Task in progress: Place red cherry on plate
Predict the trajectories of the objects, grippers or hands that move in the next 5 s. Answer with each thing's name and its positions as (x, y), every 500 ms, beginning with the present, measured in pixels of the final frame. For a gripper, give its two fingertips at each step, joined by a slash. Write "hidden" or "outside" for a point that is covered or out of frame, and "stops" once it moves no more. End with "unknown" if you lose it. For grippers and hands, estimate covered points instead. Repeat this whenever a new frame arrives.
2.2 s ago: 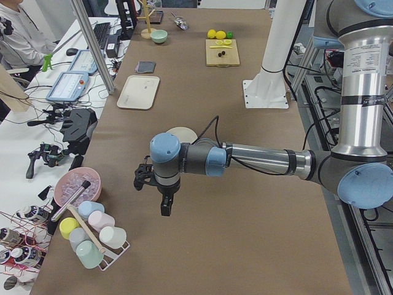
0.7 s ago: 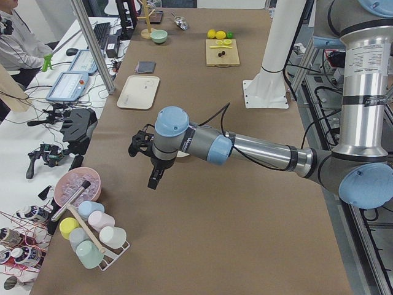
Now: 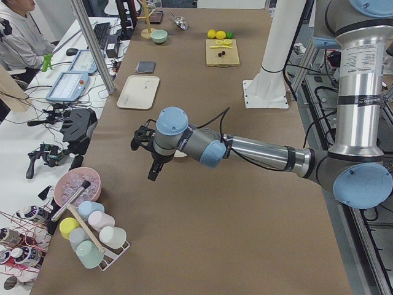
round cream plate: (181, 141) (181, 141) (181, 141) (181, 141) (181, 141) (180, 127) (179, 113) (182, 105) (186, 97) (190, 90) (190, 90)
robot's left gripper: (153, 178)/(163, 159) (169, 171)/(175, 154) (177, 168)/(180, 152) (176, 161)/(178, 152) (178, 159)/(179, 155) (177, 147)/(177, 146) (178, 125)/(178, 124) (186, 105)/(186, 105) (192, 102)/(191, 101) (187, 107)/(186, 98) (171, 123)/(173, 108)
robot's right gripper: (195, 7)/(194, 2) (191, 23)/(191, 18) (190, 32)/(190, 27) (190, 32)/(191, 27) (190, 32)/(191, 27) (190, 32)/(191, 27) (190, 32)/(191, 27) (190, 32)/(191, 27) (190, 32)/(191, 27) (192, 36)/(193, 31) (201, 44)/(202, 39)

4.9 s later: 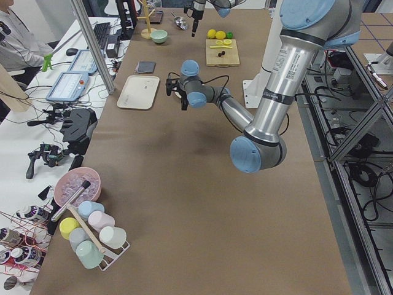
dark red cherry: (219, 55) (219, 55) (219, 55) (219, 55) (219, 55) (219, 55) (219, 55) (219, 54) (217, 54) (214, 56) (211, 57)
dark red cherry: (223, 53) (223, 53) (223, 53) (223, 53) (223, 53) (223, 53) (223, 53) (223, 53) (222, 54) (219, 56) (216, 58)
robot's left gripper: (175, 117)/(177, 102) (154, 159)/(162, 142) (155, 203)/(166, 182) (159, 209)/(170, 188) (164, 214)/(174, 192) (167, 216)/(176, 195) (168, 217)/(177, 196) stops
robot's right gripper: (198, 43)/(200, 38) (209, 48)/(210, 42) (218, 57)/(217, 50) (221, 58)/(216, 52) (220, 57)/(214, 52) (223, 59)/(217, 55) (223, 59)/(217, 55) (221, 59)/(217, 55) (219, 58)/(218, 56) (216, 57)/(215, 55) (212, 60)/(210, 59)

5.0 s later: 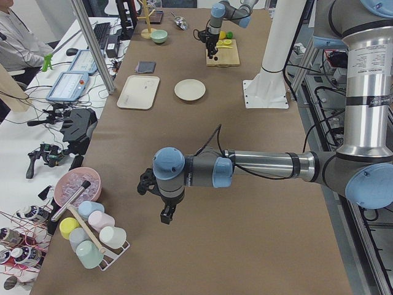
dark red cherry: (211, 57) (204, 68) (195, 80) (193, 85) (192, 90) stops
dark red cherry: (216, 58) (209, 71) (200, 84) (199, 87) (198, 90) stops
robot's left gripper: (169, 219)/(179, 197) (170, 220)/(179, 198) (170, 221)/(179, 199) (171, 222)/(180, 200) (173, 227)/(181, 204) (176, 226)/(181, 203) (179, 219)/(181, 197) (182, 220)/(183, 198) stops
robot's right gripper: (211, 61)/(210, 59) (204, 70)/(204, 68) (195, 83)/(196, 81) (189, 84)/(191, 81) (185, 78)/(188, 70) (187, 50)/(187, 43) (190, 24)/(188, 16) (204, 10)/(201, 4) (206, 10)/(205, 4) (205, 10)/(203, 4) (204, 9)/(201, 2)

